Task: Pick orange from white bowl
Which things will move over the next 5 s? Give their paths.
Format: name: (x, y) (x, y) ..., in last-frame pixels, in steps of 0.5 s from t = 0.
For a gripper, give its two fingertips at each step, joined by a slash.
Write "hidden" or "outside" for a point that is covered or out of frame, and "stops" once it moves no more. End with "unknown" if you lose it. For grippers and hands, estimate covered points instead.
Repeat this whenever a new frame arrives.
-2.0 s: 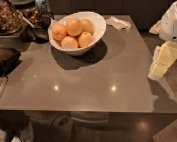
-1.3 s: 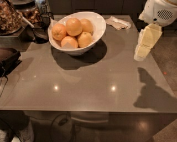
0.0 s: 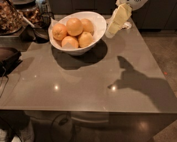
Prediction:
robot gripper with yellow fingers: (109, 36)/(117, 4) (100, 32)/(109, 2) (92, 29)/(100, 1) (83, 27)/(93, 1) (77, 27)/(87, 2) (74, 28)/(84, 4) (72, 29)/(82, 5) (72, 31)/(81, 7) (72, 33)/(80, 10) (71, 34)/(78, 13) (71, 34)/(77, 16)

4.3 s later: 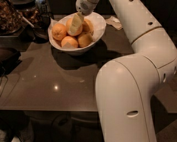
orange: (74, 27) (74, 27) (74, 27) (74, 27) (74, 27) (74, 25) (74, 22) (74, 18) (73, 20) (71, 25) (70, 25)
robot gripper with yellow fingers: (71, 34)/(79, 12) (71, 34)/(78, 15) (71, 35)/(76, 18) (71, 36)/(75, 21) (71, 37)/(74, 23) (71, 36)/(74, 22) (71, 34)/(74, 19) (71, 29)/(74, 14) (70, 31)/(72, 15) (67, 36)/(70, 20) (65, 37)/(69, 20)

